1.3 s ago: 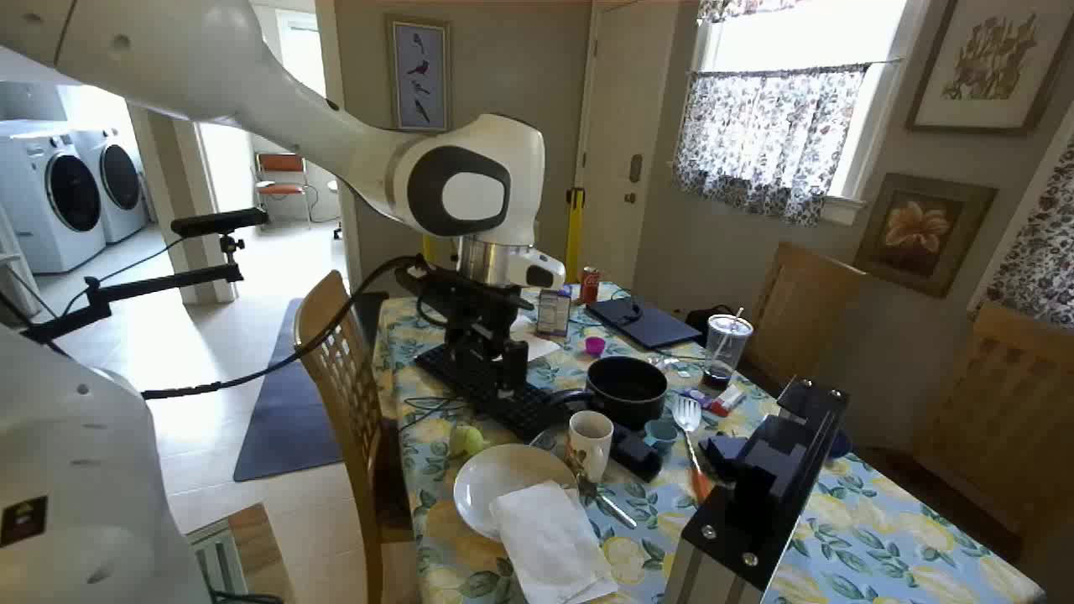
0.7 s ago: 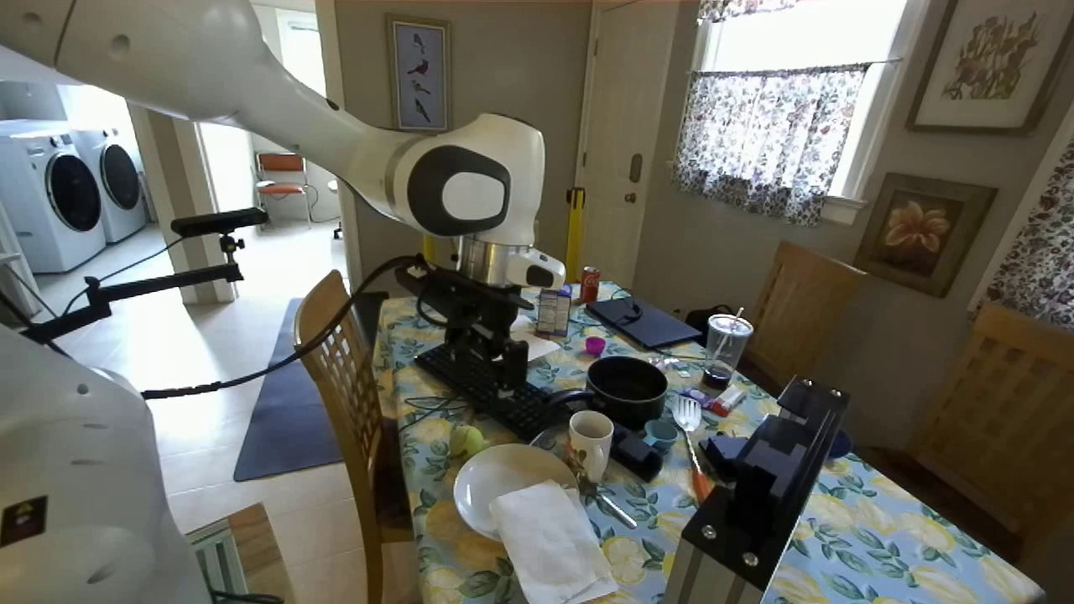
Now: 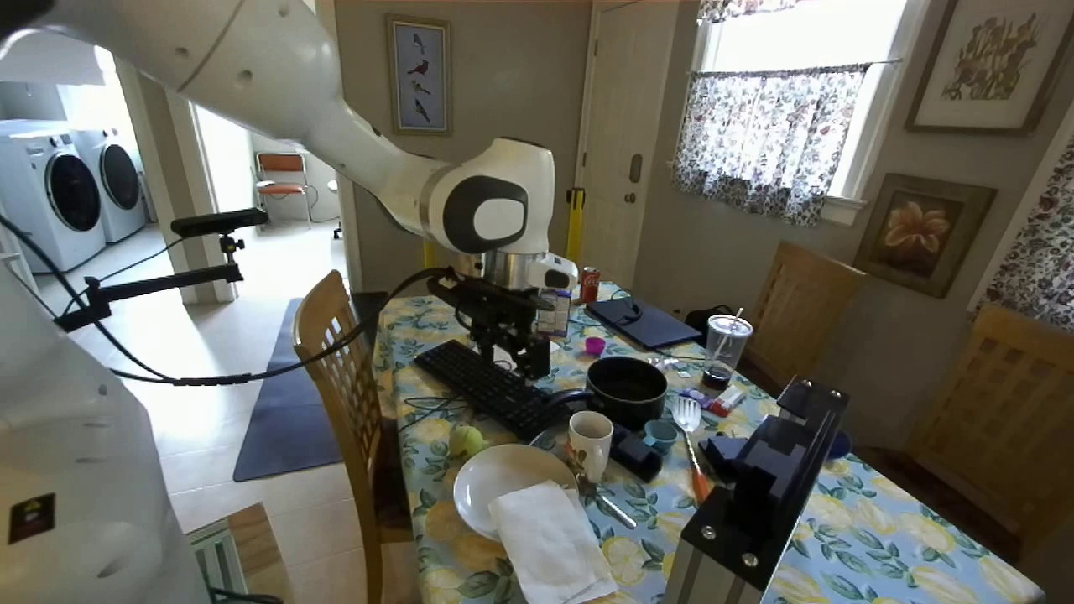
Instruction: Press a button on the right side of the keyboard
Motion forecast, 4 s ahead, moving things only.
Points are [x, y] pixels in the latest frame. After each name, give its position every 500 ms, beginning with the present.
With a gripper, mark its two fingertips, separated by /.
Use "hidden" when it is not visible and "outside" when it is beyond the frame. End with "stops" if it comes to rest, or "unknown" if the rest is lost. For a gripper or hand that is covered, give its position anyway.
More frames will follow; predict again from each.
gripper: [526, 396]/[490, 371] [524, 369]/[501, 357] [534, 364]/[530, 362] [521, 379]/[521, 378] [521, 390]/[521, 390] [522, 395]/[521, 395] [522, 401]/[521, 401] [522, 384]/[519, 383] [522, 348]/[503, 341]

